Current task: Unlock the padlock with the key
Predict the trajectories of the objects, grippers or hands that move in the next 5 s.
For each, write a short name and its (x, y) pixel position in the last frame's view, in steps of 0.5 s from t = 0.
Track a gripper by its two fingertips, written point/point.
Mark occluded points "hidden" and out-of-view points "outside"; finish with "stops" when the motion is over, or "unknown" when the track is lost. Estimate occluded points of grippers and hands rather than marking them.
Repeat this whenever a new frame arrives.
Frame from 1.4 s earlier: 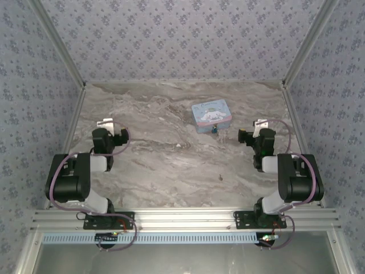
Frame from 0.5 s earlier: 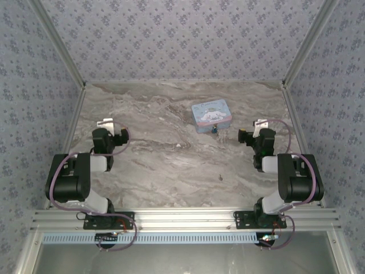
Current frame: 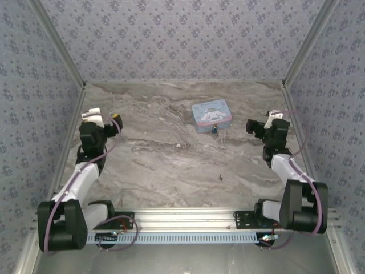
small metal key: (221, 178) (221, 178) (221, 178) (221, 178) (221, 178) (220, 180) hidden hidden hidden hidden (184, 133)
robot's left gripper: (94, 119)/(115, 115) (129, 127)/(145, 122) (155, 133)/(171, 130) (156, 134)/(171, 132) (156, 134)/(171, 132) (156, 134)/(171, 132) (154, 134)/(170, 132) (155, 131)/(170, 129) (165, 132)/(170, 120) (187, 135)/(185, 125) (186, 135)/(184, 126)
robot's right gripper: (252, 120)/(271, 124) (229, 138)/(246, 141) (217, 166)/(230, 167) (218, 175)/(226, 175) (217, 177)/(223, 177) (219, 178)/(222, 178) (219, 177)/(220, 177) (213, 160)/(213, 160) (206, 131)/(206, 131) (191, 124)/(191, 124) (187, 125)/(187, 126)

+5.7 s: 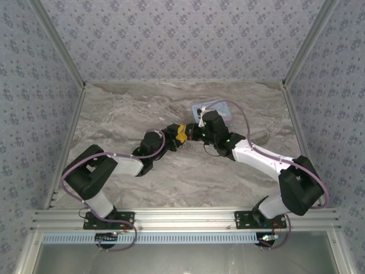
small metal key: (184, 134) (184, 134) (185, 134) (185, 133) (185, 126) (187, 120) (190, 114) (190, 112) (190, 112) (192, 114) (200, 122)
robot's left gripper: (185, 132)/(183, 126) (184, 130)/(184, 128) (184, 130)/(184, 129) (184, 130)/(184, 129) (183, 125)/(183, 125) (186, 108)/(186, 108) (189, 111)/(189, 111) (189, 109)/(189, 109) (190, 108)/(190, 108) (188, 107)/(191, 107) (169, 109)/(179, 106)
robot's right gripper: (186, 128)/(186, 128) (186, 129)/(186, 129) (187, 129)/(187, 129) (187, 128)/(187, 128) (193, 127)/(197, 128) (198, 119)/(205, 120) (190, 117)/(193, 115) (187, 118)/(189, 116) (188, 117)/(188, 116) (190, 116)/(190, 116) (200, 128)/(201, 128)

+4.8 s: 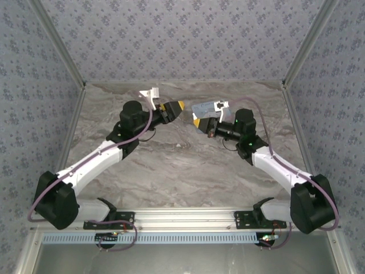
light blue cartoon tin box: (212, 116) (212, 116) (212, 116) (212, 116) (209, 117) (196, 122) (181, 128) (175, 125) stops
small teal padlock: hidden (214, 130) (214, 130) (214, 130) (212, 131) (197, 136) (180, 143) (170, 138) stops
small metal key: (194, 116) (209, 129) (217, 132) (218, 133) (218, 133) (218, 134) (217, 135) (216, 135) (201, 132) (188, 122) (182, 120)
robot's left gripper: (176, 105)/(182, 103) (174, 116)/(187, 110) (187, 123)/(200, 116) (191, 125)/(203, 119) (186, 126)/(197, 121) (174, 133)/(183, 127) (156, 138)/(165, 132) (148, 129)/(159, 122) (141, 132)/(155, 127) (158, 139)/(169, 141) (163, 139)/(172, 141)
robot's right gripper: (195, 121)/(195, 121) (209, 136)/(209, 136) (219, 136)/(219, 136) (220, 137)/(220, 137) (220, 137)/(220, 137) (219, 138)/(220, 138) (217, 139)/(218, 139) (216, 139)/(217, 139) (201, 135)/(202, 135) (188, 125)/(188, 125) (183, 125)/(183, 125)

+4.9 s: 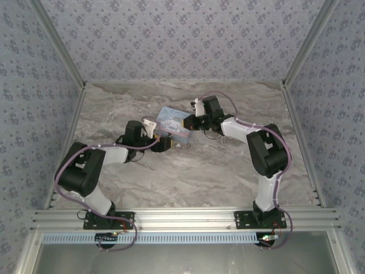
light blue cartoon tin box: (175, 125) (175, 124) (176, 124) (176, 123) (177, 122) (177, 124) (178, 125) (182, 126) stops
small teal padlock: (170, 138) (170, 138) (170, 137) hidden hidden hidden (175, 139) (181, 138) (185, 138) stops
small metal key: (182, 120) (182, 120) (182, 120) (182, 120) (182, 120) (185, 123) (190, 135) (191, 149) (190, 148) (190, 145) (189, 143)
robot's left gripper: (162, 139)/(172, 141) (164, 138)/(173, 141) (166, 136)/(174, 140) (168, 135)/(174, 138) (169, 135)/(173, 137) (172, 137)/(174, 138) (171, 140)/(174, 140) (179, 141)/(182, 141) (182, 141)/(184, 140) stops
robot's right gripper: (183, 124)/(183, 124) (183, 125)/(183, 125) (183, 125)/(183, 125) (183, 125)/(183, 125) (183, 125)/(183, 125) (184, 125)/(184, 125) (193, 137)/(193, 137) (193, 154)/(193, 154) (193, 153)/(193, 152) (191, 148)/(191, 148) (190, 147)/(190, 147)

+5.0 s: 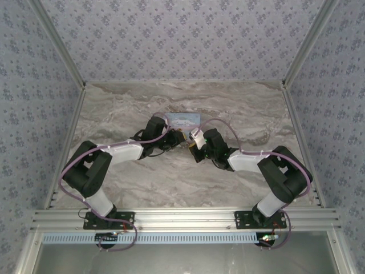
small metal key: (189, 143) (188, 143) (188, 142) (188, 142) (188, 142) (188, 141) (188, 139) (186, 136) (185, 134) (184, 134) (189, 141)
robot's right gripper: (190, 147)/(190, 147) (190, 146)/(190, 146) (189, 145)/(189, 145) (189, 145)/(189, 145) (190, 146)/(190, 146) (189, 145)/(189, 145) (189, 142)/(189, 142) (186, 140)/(187, 140) (185, 138)/(185, 138) (183, 137)/(184, 137) (189, 143)/(189, 143)

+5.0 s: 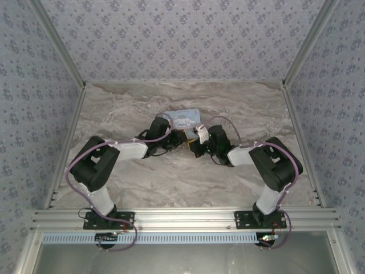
robot's left gripper: (185, 140)/(187, 138) (183, 143)/(189, 138) (174, 141)/(181, 136) (170, 137)/(176, 133) (173, 139)/(176, 135) (182, 146)/(185, 142) (184, 144)/(186, 140) (184, 146)/(186, 141) (185, 145)/(187, 141) (186, 143)/(187, 141) (187, 142)/(187, 141)

